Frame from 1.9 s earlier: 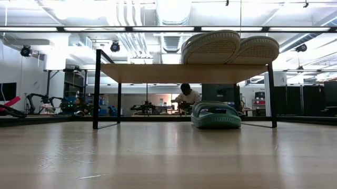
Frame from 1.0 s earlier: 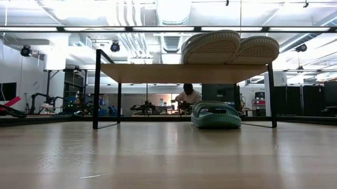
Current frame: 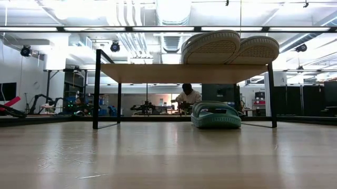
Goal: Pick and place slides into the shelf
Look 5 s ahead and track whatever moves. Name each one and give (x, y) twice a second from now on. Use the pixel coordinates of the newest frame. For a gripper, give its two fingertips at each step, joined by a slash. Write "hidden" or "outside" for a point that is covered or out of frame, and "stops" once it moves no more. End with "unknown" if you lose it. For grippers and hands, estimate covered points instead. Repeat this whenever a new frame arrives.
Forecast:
green slide sandal: hidden hidden hidden hidden (148, 0) (168, 0) (177, 0) (180, 0) stops

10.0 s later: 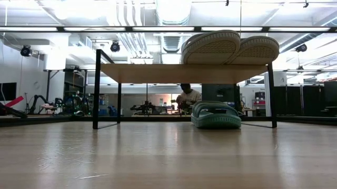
green slide sandal: hidden hidden hidden hidden hidden (168, 3) (168, 18) (164, 29) (159, 31) (148, 39) (139, 45)
robot's left gripper: outside outside outside outside outside outside (173, 12)/(173, 15) (166, 24)/(166, 27) (162, 27)/(162, 30) (151, 39)/(150, 42) (139, 39)/(139, 43)

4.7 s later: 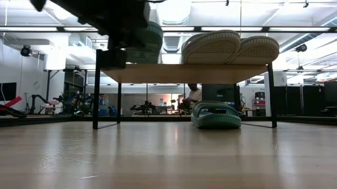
green slide sandal: (142, 43) (137, 47) (135, 49) (140, 46) (147, 44) (153, 47) (157, 49) (161, 51) (164, 53) (161, 53) (165, 50)
robot's left gripper: (144, 39)/(144, 43) (136, 45)/(135, 49) (133, 48)/(132, 52) (141, 45)/(140, 49) (148, 40)/(148, 43) (155, 47)/(154, 51) (161, 56)/(161, 59) (166, 54)/(165, 57) (166, 56)/(165, 59) (164, 55)/(163, 57) (166, 52)/(165, 57)

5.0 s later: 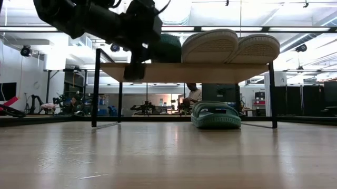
robot's left gripper: (166, 52)/(165, 57) (166, 55)/(165, 60) (166, 49)/(165, 61) (167, 48)/(166, 61) (168, 44)/(167, 57) (166, 37)/(166, 51) (164, 28)/(165, 42) (148, 3)/(154, 11) (154, 7)/(157, 11) (163, 35)/(162, 40) (164, 44)/(163, 50)

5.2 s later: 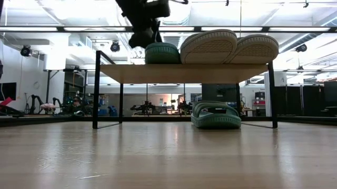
robot's left gripper: (162, 49)/(161, 55) (163, 60)/(161, 66) (167, 58)/(167, 58) (166, 58)/(166, 58) (167, 59)/(167, 59) (168, 59)/(168, 60) (169, 57)/(168, 62) (162, 41)/(162, 45) outside outside outside
robot's right gripper: outside outside outside outside outside outside outside outside outside/(241, 1) outside outside

